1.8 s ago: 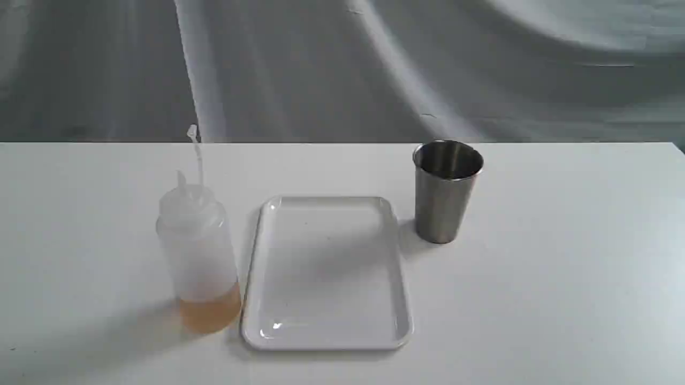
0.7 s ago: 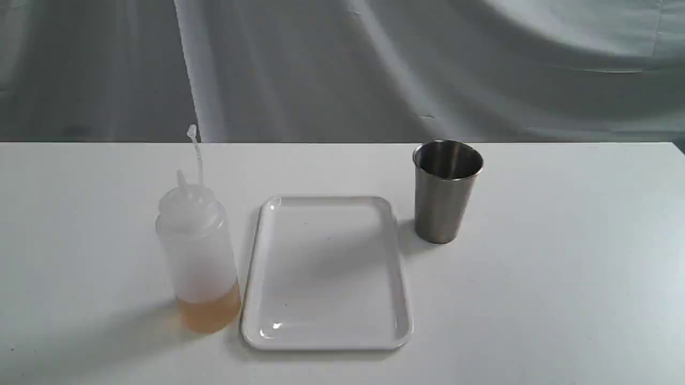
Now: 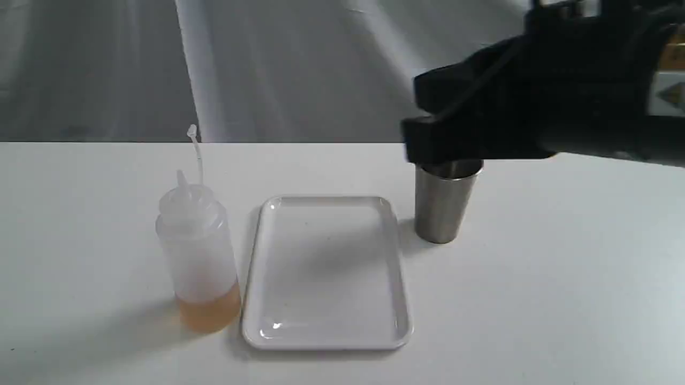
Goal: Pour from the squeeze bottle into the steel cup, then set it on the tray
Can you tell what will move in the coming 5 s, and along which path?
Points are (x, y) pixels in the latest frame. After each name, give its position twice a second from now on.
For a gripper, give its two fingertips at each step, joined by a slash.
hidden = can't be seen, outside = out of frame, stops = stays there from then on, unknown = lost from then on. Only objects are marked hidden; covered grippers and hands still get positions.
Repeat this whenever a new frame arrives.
robot's right gripper: (428, 91)/(428, 91) (273, 191)/(273, 191) (230, 287)/(230, 287) (221, 295)/(222, 294) (178, 327)/(258, 279) (192, 346)/(274, 297) (192, 336)/(272, 286) (172, 294)/(249, 254) (158, 287)/(235, 248) (171, 283)/(226, 255) (172, 286)/(225, 254)

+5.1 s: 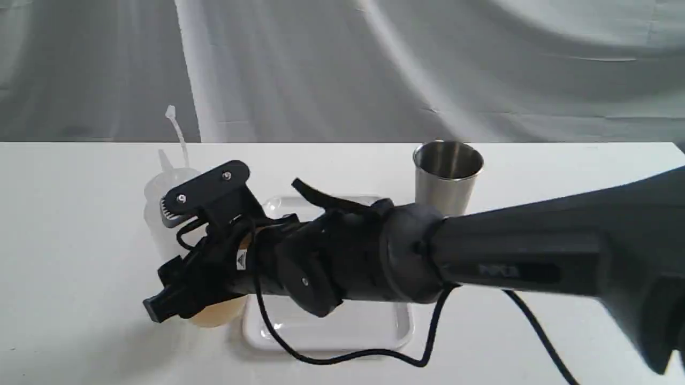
translucent squeeze bottle: (195, 246) (280, 185) (490, 122) (594, 146) (593, 143) (575, 127) (562, 113) (570, 106) (572, 105) (570, 112) (568, 118)
robot's right gripper: (171, 280)/(225, 247) (242, 223)/(294, 186) (462, 155)/(522, 124) (584, 176)/(649, 150) (569, 175)/(622, 140) (565, 158)/(604, 110) (558, 140)/(587, 86) (579, 132)/(606, 77) (587, 127)/(610, 69) (577, 143)/(590, 86) (579, 142)/(584, 85)

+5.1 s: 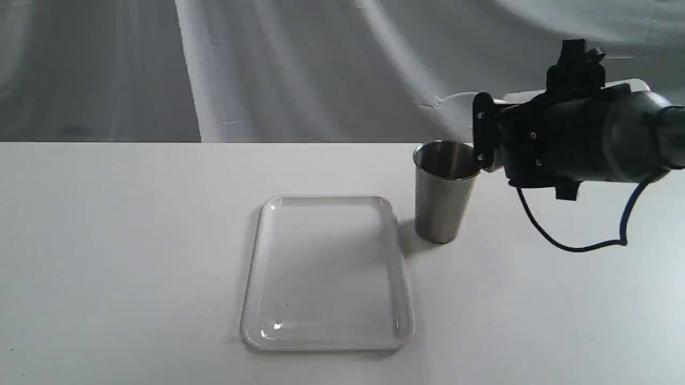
translucent squeeze bottle: (567, 120) (570, 112) (574, 107) (575, 105) (579, 105) (581, 105) (581, 105) (580, 105) (578, 105) (576, 99) (575, 94)
robot's right gripper: (581, 141)/(584, 84) (588, 132)/(586, 75) (592, 126)/(588, 68) (591, 121)/(587, 64) (602, 118)/(588, 62) (605, 117)/(585, 63) (606, 117)/(584, 63) (605, 117)/(585, 63) (601, 118)/(586, 63) (593, 119)/(592, 61) (576, 121)/(612, 70)

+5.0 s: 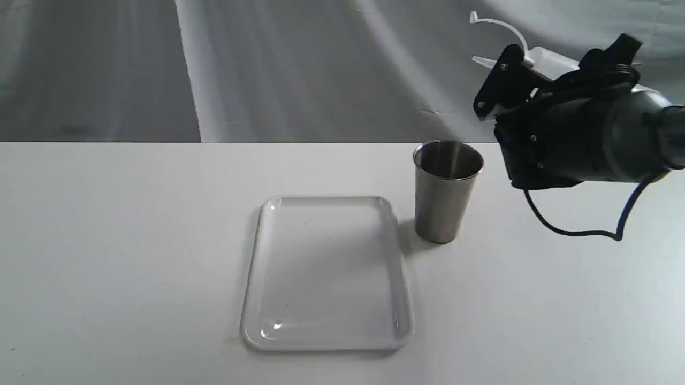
translucent squeeze bottle: (575, 94) (573, 95) (568, 96) (569, 95) (570, 95) (490, 60) (402, 38) (359, 55) (336, 106) (331, 155) (324, 188)
robot's right gripper: (576, 121)/(612, 70) (573, 119)/(616, 73) (553, 121)/(609, 92) (550, 114)/(613, 102) (549, 112)/(612, 105) (490, 71)/(549, 68) (374, 49)/(424, 34) (334, 77)/(382, 61) (309, 126)/(356, 110) (302, 191)/(347, 171) (297, 220)/(341, 198)

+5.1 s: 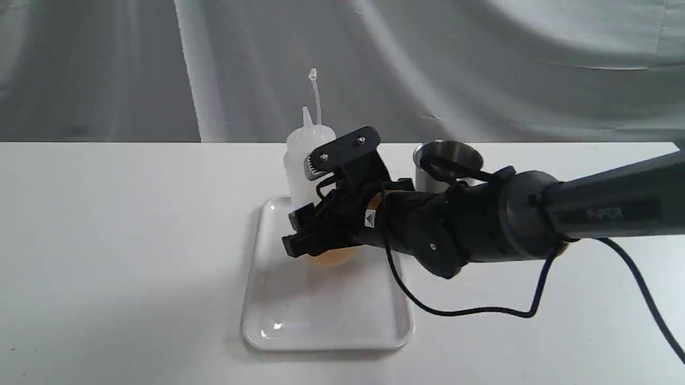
translucent squeeze bottle: (322, 195) (308, 218) (307, 222) stops
robot's right gripper: (297, 220)/(341, 198) (284, 244)/(329, 221) (284, 246)/(328, 223) (280, 248)/(331, 221) (272, 232)/(334, 201) (276, 142)/(350, 110) (268, 114)/(361, 66) (355, 200)/(421, 137) (535, 279)/(536, 279) (525, 302)/(525, 302) outside

